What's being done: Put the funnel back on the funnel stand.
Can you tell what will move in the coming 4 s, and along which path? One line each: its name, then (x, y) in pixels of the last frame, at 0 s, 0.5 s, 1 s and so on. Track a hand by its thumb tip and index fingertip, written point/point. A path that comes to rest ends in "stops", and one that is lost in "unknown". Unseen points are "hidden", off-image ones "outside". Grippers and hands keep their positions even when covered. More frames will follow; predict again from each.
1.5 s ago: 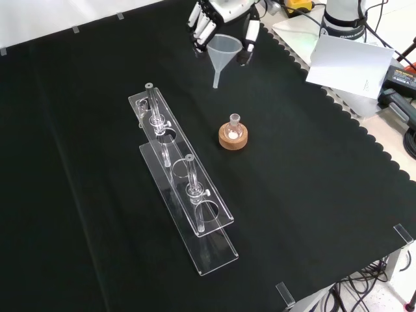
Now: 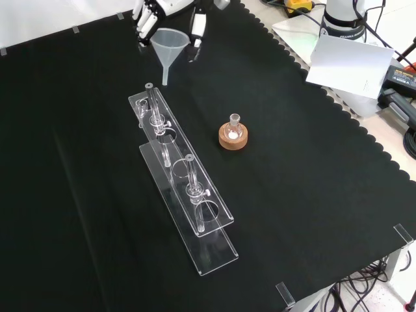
translucent plastic funnel: (168, 49) (159, 51) (150, 64) (148, 69) (148, 78) (145, 89) (144, 95) stops
white five-fingered robot hand: (192, 59)/(142, 49) (182, 62)/(133, 54) (173, 74)/(124, 68) (170, 79)/(122, 73) (170, 86)/(122, 83) (172, 91)/(117, 87) (179, 90)/(117, 85) (194, 75)/(130, 66) (203, 62)/(140, 49)

